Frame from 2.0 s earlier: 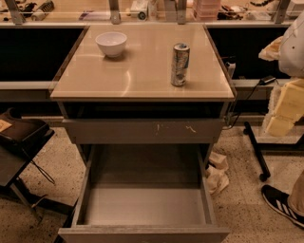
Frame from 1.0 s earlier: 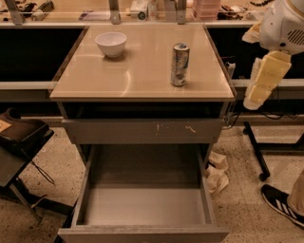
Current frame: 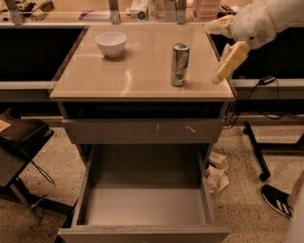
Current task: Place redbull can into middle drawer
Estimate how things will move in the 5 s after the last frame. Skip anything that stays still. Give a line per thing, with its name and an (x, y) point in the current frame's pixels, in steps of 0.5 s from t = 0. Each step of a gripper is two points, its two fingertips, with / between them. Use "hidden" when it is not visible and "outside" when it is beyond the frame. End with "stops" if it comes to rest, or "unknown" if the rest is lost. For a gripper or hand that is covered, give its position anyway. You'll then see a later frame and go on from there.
silver and blue Red Bull can: (180, 65) (180, 65) (180, 65) (180, 65) (180, 65) (180, 65) (180, 65) (180, 65) (180, 65) (191, 59) (201, 53)
robot gripper with yellow fingers: (215, 81)/(206, 28) (212, 79)/(204, 28) (205, 71)/(202, 23) (199, 64)/(200, 17) (193, 70)/(194, 28) (183, 80)/(186, 42) (178, 82)/(182, 48) (176, 79)/(180, 51) (174, 73)/(178, 56) (183, 68)/(188, 52) (192, 64)/(199, 47)

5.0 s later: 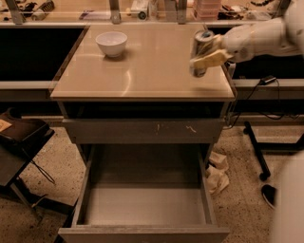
silver and blue Red Bull can: (201, 53) (208, 44) (215, 34) (213, 42) (195, 87) (181, 112) (169, 131) (158, 160) (154, 175) (152, 183) (151, 192)
robot gripper with yellow fingers: (192, 64)/(199, 47) (196, 57)/(205, 39) (200, 49)/(211, 30) (198, 58)/(209, 39) (183, 99)/(191, 80) (170, 123)/(177, 106) (160, 140)/(166, 124) (152, 169)/(156, 155) (148, 184)/(151, 170) (146, 192)/(149, 178) (145, 199)/(147, 186)

